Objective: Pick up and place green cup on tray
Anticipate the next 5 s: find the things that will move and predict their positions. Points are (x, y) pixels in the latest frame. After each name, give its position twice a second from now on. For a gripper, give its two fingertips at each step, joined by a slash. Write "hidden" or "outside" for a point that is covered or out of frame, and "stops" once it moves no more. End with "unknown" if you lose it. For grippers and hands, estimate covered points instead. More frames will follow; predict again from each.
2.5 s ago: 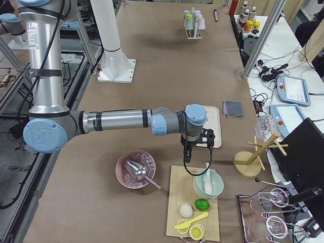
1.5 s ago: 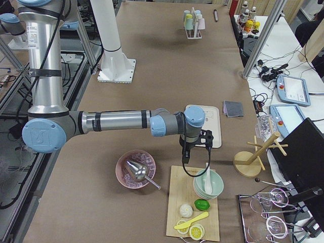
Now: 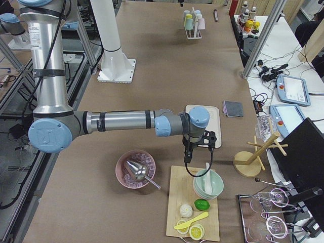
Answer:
cream rectangular tray: (203, 126) (203, 126) (203, 126) (203, 126) (203, 126) (203, 126) (203, 126) (203, 125) (203, 121) (203, 115) (206, 102)
robot's left gripper: (179, 3)/(181, 7) (174, 11)/(176, 16) (170, 20)/(172, 25) (168, 22)/(170, 28) (168, 23)/(170, 28) (168, 25)/(168, 31) (172, 20)/(167, 27) (176, 19)/(169, 26) (174, 25)/(166, 29) (175, 27)/(168, 28) (177, 28)/(171, 28)
robot's right gripper: (188, 145)/(187, 161) (192, 142)/(192, 156) (195, 141)/(195, 155) (195, 139)/(196, 152) (194, 141)/(194, 152) (194, 143)/(194, 151) (194, 145)/(194, 149) (194, 146)/(194, 148) (195, 144)/(195, 145) (197, 134)/(197, 135) (200, 125)/(200, 126)

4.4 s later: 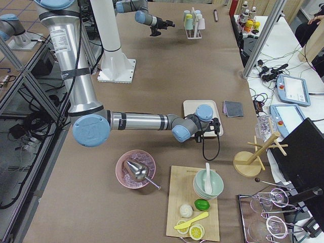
cream rectangular tray: (202, 118) (205, 106) (208, 93) (205, 85) (201, 80) (197, 74) (195, 74) (193, 73) (190, 73) stops
robot's left gripper: (174, 26)/(167, 28) (177, 28)/(171, 28) (178, 28)/(173, 28) (180, 33)/(175, 31) (181, 32)/(177, 30) (182, 29)/(178, 27) (183, 28)/(179, 26) (185, 28)/(181, 26) (187, 27)/(183, 26) (190, 28)/(186, 26) (192, 29)/(188, 27)
robot's right gripper: (196, 137)/(197, 137) (199, 127)/(199, 128) (202, 113)/(202, 114) (200, 101)/(200, 101) (195, 93)/(196, 93) (189, 90)/(189, 91) (186, 87)/(186, 88) (184, 86)/(184, 87) (182, 86)/(182, 86) (180, 87)/(180, 88) (179, 88)/(179, 88)

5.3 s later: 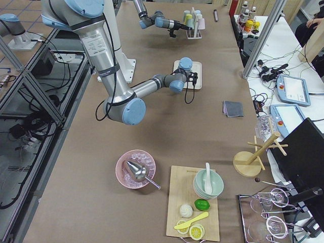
robot's right gripper: (180, 86)/(179, 90) (187, 81)/(185, 92) (188, 81)/(187, 92) (186, 93)/(190, 102) (189, 101)/(194, 110) (192, 102)/(197, 111) (195, 105)/(200, 115) (198, 111)/(204, 122) (195, 128)/(201, 142) (192, 135)/(197, 149) (192, 136)/(196, 152)

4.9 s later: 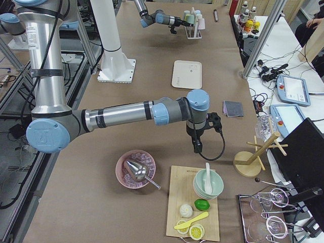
light green cup: (190, 20) (190, 18) (190, 16) (189, 13) (190, 10) (191, 9) (190, 10) (189, 13) (188, 17) (188, 21) (185, 27)
robot's left gripper: (193, 26)/(190, 24) (193, 24)/(190, 22) (191, 20)/(189, 19) (192, 18)/(189, 17) (193, 16)/(190, 14) (193, 14)/(191, 13) (193, 15)/(191, 16) (193, 13)/(190, 16) (193, 17)/(190, 21) (192, 21)/(189, 25) (191, 28)/(187, 33)
robot's right gripper: (192, 136)/(197, 151) (188, 145)/(190, 162) (181, 153)/(182, 171) (187, 148)/(185, 166) (185, 150)/(183, 168) (183, 152)/(180, 170) (181, 154)/(178, 171) stops

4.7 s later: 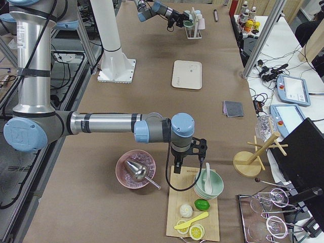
light green cup: (188, 22) (183, 29) (179, 37) (179, 45) (181, 53) (183, 56) (186, 59) (188, 61) (189, 62) stops
robot's left gripper: (192, 22)/(188, 27) (188, 32)/(183, 38) (182, 37)/(178, 44) (183, 39)/(178, 46) (186, 52)/(181, 58) (188, 55)/(183, 61) (191, 58)/(186, 64) (193, 60)/(188, 66) (195, 61)/(191, 68) stops

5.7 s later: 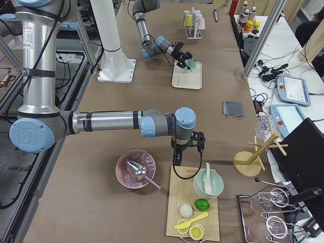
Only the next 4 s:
robot's left gripper: (195, 63)/(190, 69) (195, 63)/(190, 69) (195, 63)/(190, 69) (195, 63)/(190, 69) (195, 62)/(189, 69) (198, 58)/(192, 66) (203, 52)/(198, 60) (212, 35)/(206, 43) (215, 10)/(210, 17)
robot's right gripper: (177, 147)/(177, 164) (177, 148)/(177, 164) (176, 146)/(175, 162) (171, 144)/(171, 160) (171, 143)/(171, 159) (171, 143)/(170, 159) (171, 144)/(170, 160) (170, 149)/(168, 165) (169, 150)/(167, 167)

